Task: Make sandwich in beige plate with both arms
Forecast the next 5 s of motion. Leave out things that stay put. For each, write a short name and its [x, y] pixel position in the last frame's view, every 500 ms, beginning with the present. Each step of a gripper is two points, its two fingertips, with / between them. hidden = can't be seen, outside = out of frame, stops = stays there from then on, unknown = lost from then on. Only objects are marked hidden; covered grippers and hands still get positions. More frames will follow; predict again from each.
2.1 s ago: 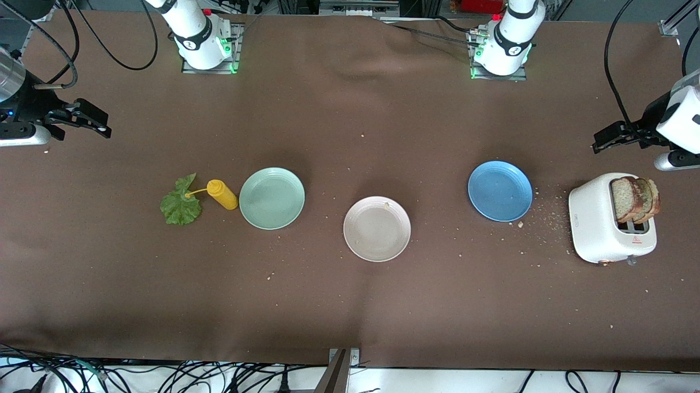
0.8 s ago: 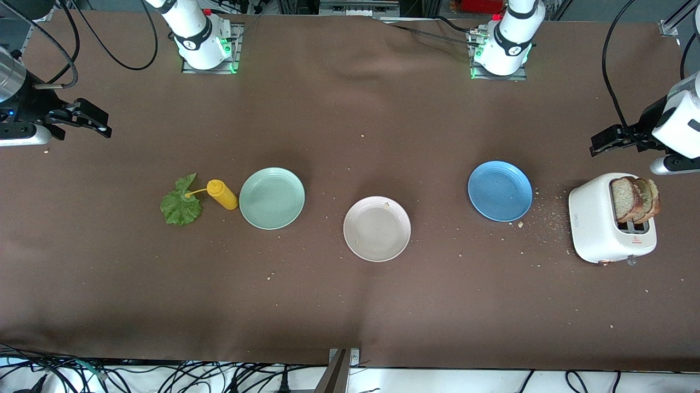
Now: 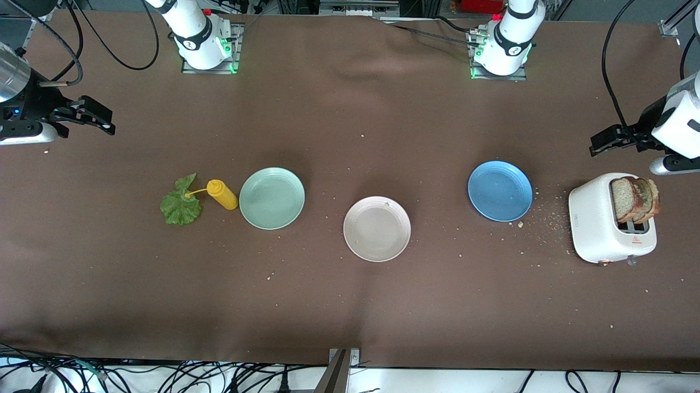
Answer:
robot's left gripper: [592, 152]/[635, 148] [592, 152]/[635, 148] [591, 152]/[634, 148] [591, 152]/[633, 148] [589, 152]/[632, 148] [589, 152]/[631, 148] [588, 152]/[631, 148] [588, 148]/[630, 144] [602, 149]/[645, 147] [614, 182]/[654, 178] [608, 198]/[645, 196]
robot's right gripper: [69, 134]/[111, 132] [68, 133]/[111, 131] [68, 133]/[111, 131] [68, 133]/[111, 131] [68, 133]/[111, 131] [68, 133]/[111, 131] [68, 133]/[111, 131] [68, 133]/[111, 131] [71, 135]/[114, 132] [81, 141]/[122, 137] [105, 167]/[136, 148]

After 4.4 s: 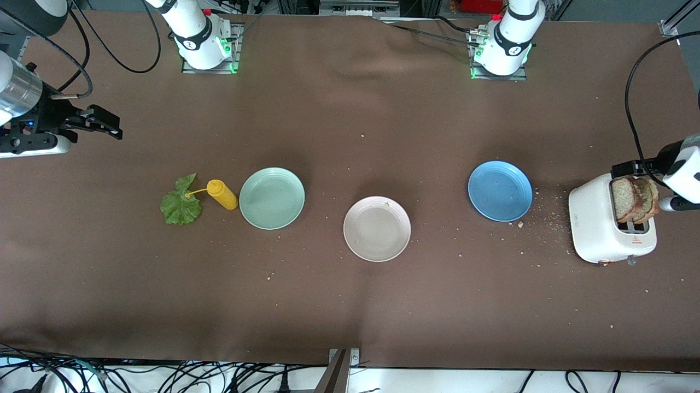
bread slice: [628, 201] [628, 201] [628, 201] [633, 201] [609, 203] [530, 206] [451, 210] [390, 213] [374, 218] [375, 222] [381, 225]
yellow mustard bottle: [221, 194] [221, 194] [221, 194] [221, 194] [221, 194] [221, 194] [222, 194] [219, 194] [209, 194] [204, 196] [200, 199]
robot's left gripper: [614, 175]/[654, 172] [608, 196]/[645, 195] [611, 201]/[636, 201] [630, 195]/[635, 195] [669, 186]/[673, 186] [588, 184]/[591, 184] [457, 191]/[459, 192] [388, 209]/[390, 210] [374, 215]/[378, 215] [380, 222]/[399, 223] [446, 221]/[470, 220]
robot's right gripper: [78, 139]/[119, 136] [102, 164]/[136, 147] [120, 183]/[138, 154] [138, 193]/[146, 161] [169, 202]/[172, 172] [205, 205]/[206, 176] [226, 204]/[226, 176] [228, 198]/[228, 187] [217, 193]/[217, 190] [210, 192]/[210, 191] [208, 195]/[208, 194]

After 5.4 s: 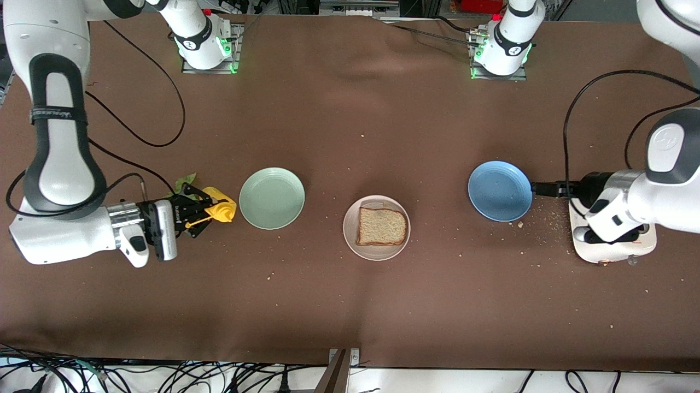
yellow mustard bottle: [219, 205] [259, 202] [287, 193] [320, 198] [325, 201] [308, 206] [306, 212] [293, 218] [253, 208] [228, 196] [220, 192]
robot's left gripper: [528, 187]/[560, 187] [574, 178]/[614, 175] stops
robot's right gripper: [225, 203]/[225, 202] [268, 204]/[269, 204] [294, 201]/[294, 200] [326, 209]/[326, 209] [331, 208]/[331, 208] [307, 215]/[307, 215] [315, 211]/[316, 210] [304, 219]/[304, 218] [265, 206]/[264, 205] [227, 191]/[227, 190] [229, 187]/[228, 186]

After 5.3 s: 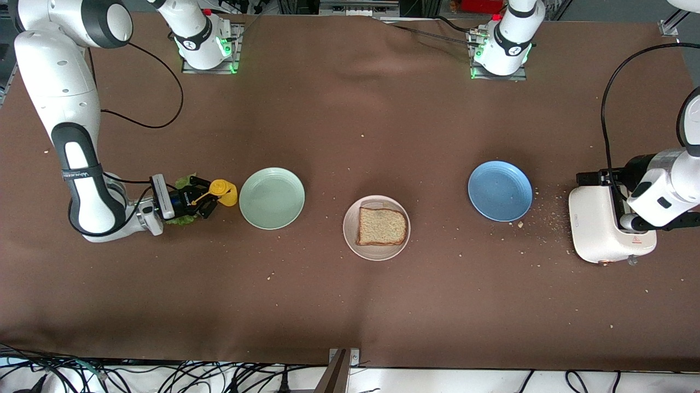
green lettuce leaf: [180, 202] [180, 202] [180, 202] [180, 202] [180, 202] [180, 202] [180, 201] [174, 198] [160, 192] [217, 193] [276, 195]
robot's right gripper: [229, 188]/[229, 187] [226, 195]/[221, 180] [196, 206]/[188, 178] [149, 206]/[150, 177] [139, 206]/[152, 186] [149, 200]/[172, 192] [163, 206]/[179, 201] [176, 199]/[178, 199] [150, 191]/[153, 191] [184, 180]/[187, 180] [277, 193]/[280, 193]

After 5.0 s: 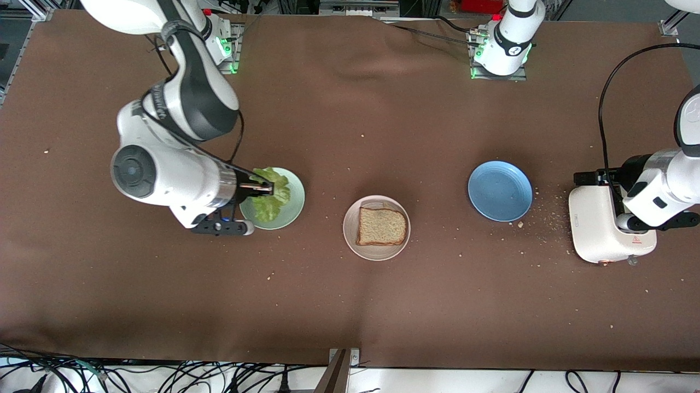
bread slice: hidden hidden hidden hidden hidden hidden [644, 201] [644, 201] [644, 201] [646, 199] [652, 186]
green lettuce leaf: [269, 193] [342, 214] [377, 224] [380, 227] [378, 229] [369, 230] stops
robot's left gripper: [576, 177]/[615, 174] [576, 177]/[615, 174] [576, 177]/[615, 174] [576, 177]/[615, 174] [576, 177]/[615, 174] [583, 178]/[623, 175] [615, 191]/[658, 188] [643, 203]/[684, 203] [639, 201]/[673, 202] [645, 195]/[653, 196] [669, 176]/[674, 177]
robot's right gripper: [267, 192]/[269, 192] [364, 202]/[366, 202] [375, 219]/[377, 219] [380, 221]/[382, 221] [376, 221]/[390, 223] [353, 213]/[381, 216] [287, 204]/[321, 207] [193, 195]/[234, 201] [153, 187]/[193, 192] [92, 152]/[133, 157] [83, 136]/[123, 142]

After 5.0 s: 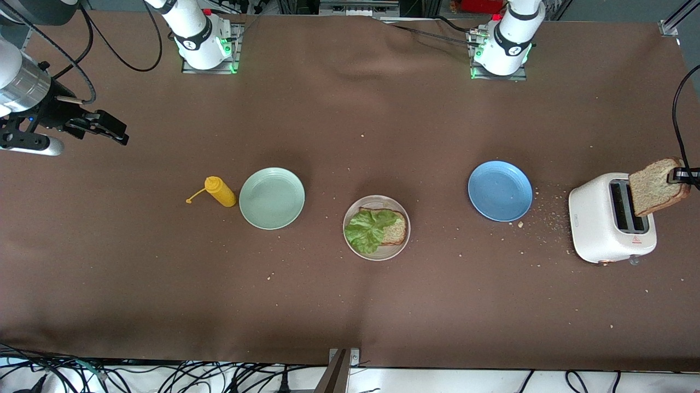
bread slice: [658, 187] [588, 181] [471, 191] [386, 205] [366, 212] [370, 215] stops
robot's left gripper: [669, 178]/[673, 178] [602, 172]/[606, 173] [477, 182]/[479, 183] [383, 200]/[385, 200] [371, 207]/[373, 207] [384, 219]/[401, 219] [458, 230]/[484, 231] [536, 211]/[569, 210] [562, 189]/[600, 189] [589, 176]/[631, 174] [587, 152]/[631, 152]

